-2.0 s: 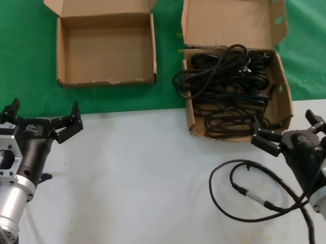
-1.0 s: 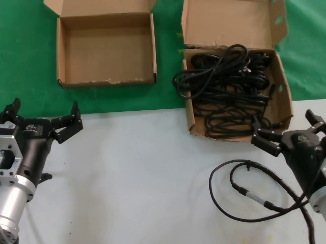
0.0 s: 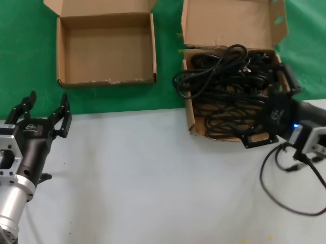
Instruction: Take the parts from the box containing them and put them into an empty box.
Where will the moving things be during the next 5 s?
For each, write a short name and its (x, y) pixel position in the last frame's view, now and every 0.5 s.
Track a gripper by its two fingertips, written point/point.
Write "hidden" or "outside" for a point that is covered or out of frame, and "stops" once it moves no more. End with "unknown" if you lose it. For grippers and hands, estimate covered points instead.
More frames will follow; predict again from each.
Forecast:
bundled black power cable: (213, 70) (213, 70) (213, 70) (212, 68) (211, 63) (186, 52) (147, 38) (108, 24) (108, 38) (107, 52) (106, 60)
left gripper: (34, 92)/(65, 94) (44, 91)/(56, 92) (48, 91)/(52, 91) stops
right gripper: (229, 125)/(265, 67) (217, 103)/(226, 50) (206, 91)/(205, 42) (205, 84)/(203, 49) (208, 69)/(207, 54) (185, 55)/(185, 48) (146, 41)/(146, 34) (106, 27)/(107, 21) (134, 17)/(152, 13) (161, 6)/(197, 5) (178, 0)/(225, 0)

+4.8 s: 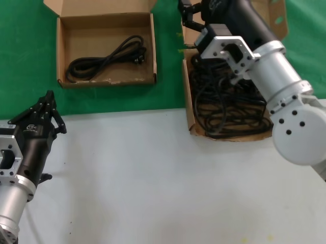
left gripper: (48, 91)/(52, 91) (46, 91)/(55, 91) (35, 95)/(61, 95) (24, 98)/(67, 99) (15, 101)/(72, 103) (13, 102)/(72, 105) stops
right gripper: (178, 0)/(224, 0) (179, 0)/(226, 0) (193, 26)/(242, 15) (206, 51)/(258, 31) (220, 77)/(275, 51) (236, 99)/(292, 85) (249, 112)/(303, 103) (251, 114)/(305, 106) stops

